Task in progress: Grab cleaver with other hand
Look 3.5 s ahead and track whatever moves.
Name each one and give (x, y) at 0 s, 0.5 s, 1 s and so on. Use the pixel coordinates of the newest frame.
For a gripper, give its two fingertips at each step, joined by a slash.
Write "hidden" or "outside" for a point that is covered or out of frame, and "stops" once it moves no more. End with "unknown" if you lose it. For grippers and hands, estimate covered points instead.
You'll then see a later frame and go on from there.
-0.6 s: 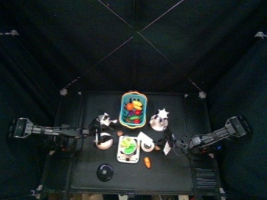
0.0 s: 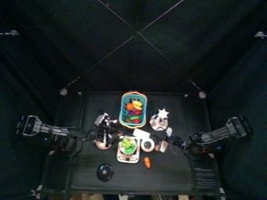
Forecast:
white toy cleaver: (144, 135) (143, 135) (141, 135) (140, 136) (140, 137) (139, 139) stops
robot's left gripper: (121, 134)/(121, 142) (126, 131)/(127, 138) (131, 130)/(133, 136) (132, 132)/(133, 134) (132, 134)/(132, 136) (132, 136)/(132, 139) stops
robot's right gripper: (152, 137)/(154, 134) (150, 137)/(151, 133) (149, 137)/(150, 133) (149, 137)/(150, 134) (147, 143)/(149, 134) (151, 145)/(152, 136) (152, 143)/(154, 135) (155, 133)/(157, 126)

